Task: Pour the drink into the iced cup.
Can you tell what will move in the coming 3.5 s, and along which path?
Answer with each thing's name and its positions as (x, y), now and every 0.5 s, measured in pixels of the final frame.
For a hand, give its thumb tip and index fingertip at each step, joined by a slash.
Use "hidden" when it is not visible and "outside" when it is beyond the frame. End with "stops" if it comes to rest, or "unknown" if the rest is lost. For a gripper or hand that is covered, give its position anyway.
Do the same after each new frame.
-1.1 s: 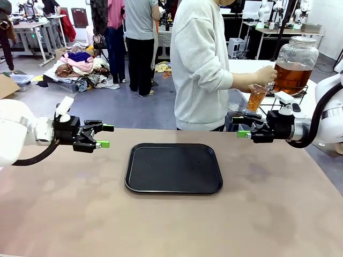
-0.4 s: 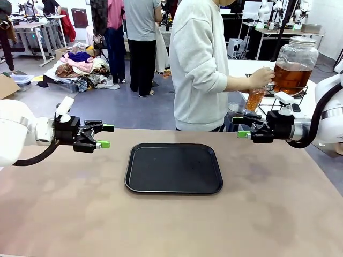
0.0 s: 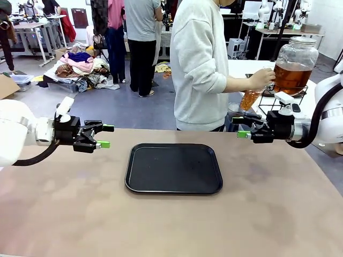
clear plastic cup of iced tea: (250, 99) (246, 99) (246, 80) (261, 71) (275, 77) hidden hidden hidden
hand on the left: (272, 72)/(275, 75) (271, 74)/(274, 77) (259, 85)/(262, 90) (238, 105)/(239, 110) (229, 114)/(228, 118) (225, 117)/(223, 123) stops
hand on the right: (245, 93)/(256, 91) outside (242, 76)/(252, 73) (260, 66)/(268, 63) (273, 73)/(280, 69) (275, 74)/(282, 72) (257, 78)/(260, 76) outside

